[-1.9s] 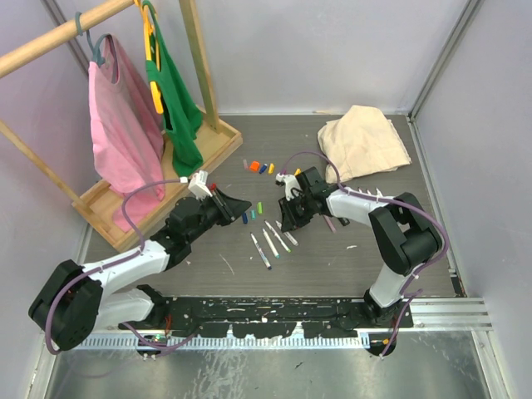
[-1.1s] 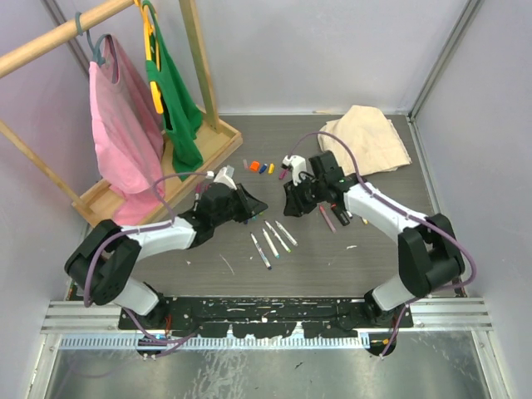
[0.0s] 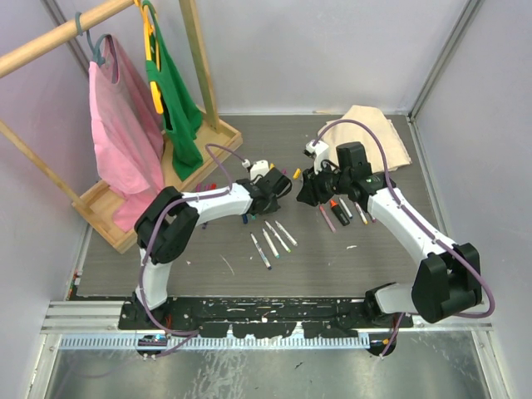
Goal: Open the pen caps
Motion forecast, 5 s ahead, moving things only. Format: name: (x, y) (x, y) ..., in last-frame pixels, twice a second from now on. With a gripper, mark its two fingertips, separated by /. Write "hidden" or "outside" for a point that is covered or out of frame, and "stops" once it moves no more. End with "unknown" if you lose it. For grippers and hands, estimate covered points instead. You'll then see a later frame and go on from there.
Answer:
dark purple pen: (209, 207) (209, 207) hidden hidden (209, 207) (221, 205) (233, 203) (244, 201) (275, 204) (293, 205) (297, 205)
translucent cap: hidden hidden hidden hidden hidden hidden hidden (247, 182) (275, 184) (293, 184) (294, 183)
robot's left gripper: (267, 208)/(271, 207) (264, 209)/(273, 208) (241, 201)/(255, 201) (202, 211)/(225, 215) (202, 214)/(214, 216) (208, 217)/(213, 218) (216, 218)/(218, 218) (236, 210)/(238, 210) (280, 214)/(281, 215) (294, 214)/(295, 215) (298, 210)/(300, 211)
robot's right gripper: (298, 198)/(303, 193) (298, 197)/(304, 193) (298, 198)/(303, 193) (297, 200)/(302, 195) (297, 200)/(302, 195) (298, 201)/(302, 195) (297, 201)/(301, 196) (291, 210)/(295, 203) (291, 212)/(294, 200) (292, 208)/(294, 198) (292, 203)/(293, 200)

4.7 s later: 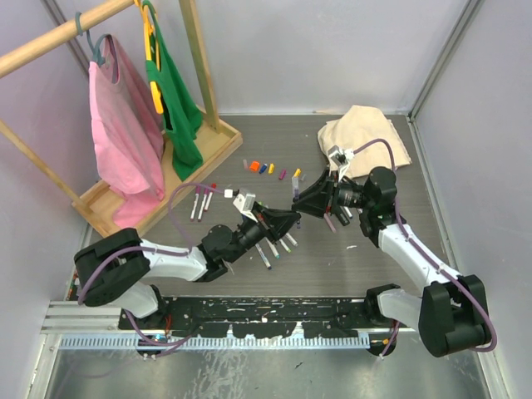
dark purple pen: (297, 204) (296, 205) (296, 206) (295, 207) (293, 210) (291, 212) (291, 214) (292, 218) (293, 224) stops
translucent cap: (295, 183) (293, 184) (291, 184) (282, 176) (267, 159) (253, 142) (247, 148) hidden hidden hidden hidden
robot's left gripper: (298, 212)/(299, 213) (297, 209)/(300, 212) (288, 202)/(301, 216) (287, 187)/(293, 196) (298, 195)/(299, 196) (285, 175)/(286, 176) (253, 145)/(255, 146) (256, 178)/(258, 177) (257, 200)/(259, 198) (259, 202)/(262, 200) (265, 202)/(268, 200)
robot's right gripper: (292, 205)/(293, 199) (292, 204)/(292, 202) (292, 207)/(292, 205) (293, 214)/(293, 212) (293, 216)/(293, 214) (287, 207)/(287, 205) (288, 213)/(289, 212) (289, 219)/(290, 218) (290, 226)/(291, 225) (290, 227)/(294, 225) (289, 225)/(296, 221)

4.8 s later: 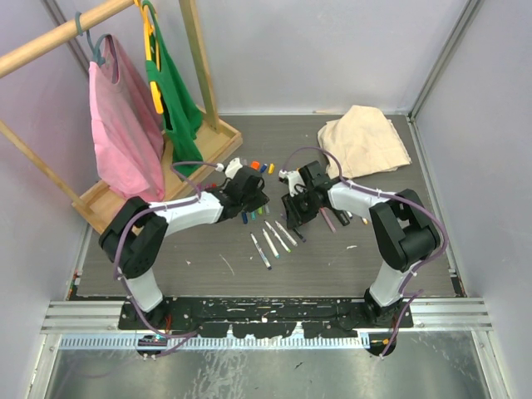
white marker with red end: hidden hidden hidden hidden hidden (209, 199) (209, 199) (211, 199) (216, 198) (221, 199) (242, 199)
red cap: (213, 187) hidden (213, 187) hidden hidden (213, 187) hidden hidden (219, 187) (223, 187) (243, 185)
robot's left gripper: (264, 201)/(267, 199) (271, 203)/(274, 201) (274, 208)/(278, 207) (272, 210)/(278, 207) (264, 203)/(272, 201) (222, 203)/(243, 207) (210, 196)/(225, 199) (210, 199)/(219, 200) (214, 200)/(217, 201) (219, 208)/(220, 208) (241, 204)/(242, 204)
robot's right gripper: (288, 227)/(294, 223) (295, 209)/(303, 205) (300, 201)/(309, 198) (301, 200)/(309, 197) (300, 201)/(308, 197) (297, 208)/(304, 204) (297, 212)/(302, 206) (296, 212)/(302, 206) (296, 212)/(302, 206) (294, 213)/(299, 208) (290, 212)/(293, 205)

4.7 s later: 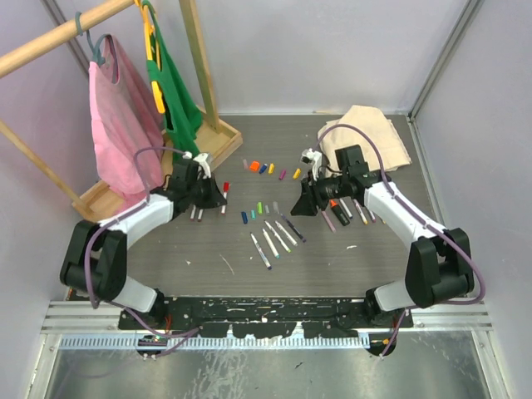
white marker with red end: (224, 199) (258, 199) (287, 204) (296, 208) (298, 207) (298, 207) (298, 207) (299, 209) stops
red cap: (226, 186) (259, 184) (286, 188) (296, 194) (297, 192) (297, 192) (296, 193) (295, 195) stops
robot's left gripper: (224, 203)/(226, 202) (258, 201)/(259, 201) (287, 204)/(287, 205) (297, 210)/(298, 211) (299, 209)/(300, 210) (299, 210)/(300, 210) (295, 207)/(303, 214) (267, 198)/(282, 216) (264, 194)/(278, 208) (272, 191)/(285, 202) (284, 190)/(294, 196)
robot's right gripper: (291, 212)/(295, 206) (291, 211)/(294, 203) (295, 209)/(296, 201) (295, 205)/(296, 196) (295, 201)/(296, 197) (293, 205)/(294, 202) (294, 204)/(294, 204) (294, 205)/(294, 204) (294, 210)/(295, 209) stops

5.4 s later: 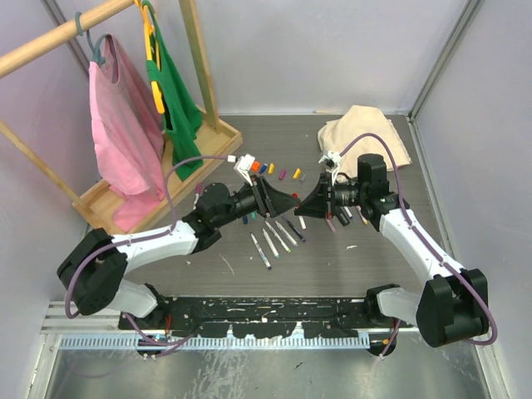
white marker with red end: (300, 213) (301, 215) (300, 214) (298, 207) (297, 206) (301, 214) (300, 222) stops
red cap: (295, 199) (296, 200) (295, 198) (287, 179) (266, 155) (264, 177) (273, 195) (278, 199) (281, 201) stops
robot's left gripper: (293, 198)/(300, 200) (298, 197)/(300, 197) (297, 194)/(298, 195) (291, 186)/(293, 186) (255, 133)/(257, 132) (264, 174)/(266, 173) (272, 195)/(275, 193) (274, 198)/(276, 197) (280, 200)/(283, 198) (281, 203)/(285, 201) (279, 203)/(287, 200)
robot's right gripper: (295, 211)/(295, 210) (295, 211)/(295, 210) (293, 216)/(294, 210) (291, 208)/(291, 207) (292, 208)/(293, 207) (298, 218)/(299, 217) (297, 224)/(300, 223) (296, 224)/(301, 221) (296, 222)/(303, 218) (302, 208)/(309, 204) (302, 208)/(308, 205)

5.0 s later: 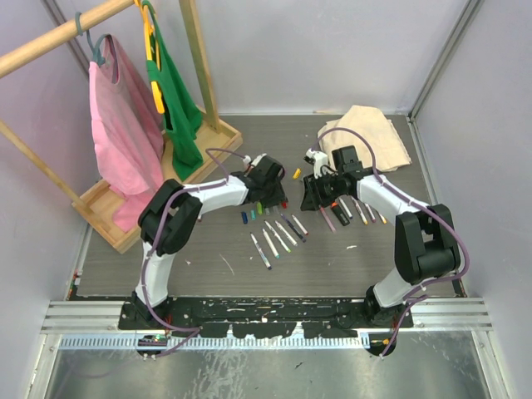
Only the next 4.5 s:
white marker with magenta cap: (203, 203) (203, 203) hidden (203, 203) (203, 203) (206, 204) (221, 204) (252, 199) (272, 202) (288, 205)
robot's left gripper: (279, 203)/(287, 200) (257, 187)/(270, 185) (207, 195)/(230, 200) (196, 200)/(213, 203) (199, 208)/(208, 209) (204, 210)/(206, 210) (216, 214)/(218, 214) (250, 209)/(252, 210) (283, 214)/(284, 215) (290, 213)/(291, 214)
robot's right gripper: (302, 208)/(308, 205) (302, 208)/(307, 204) (302, 209)/(307, 203) (303, 210)/(307, 204) (303, 210)/(307, 205) (303, 211)/(307, 205) (300, 211)/(305, 205) (296, 208)/(299, 201) stops

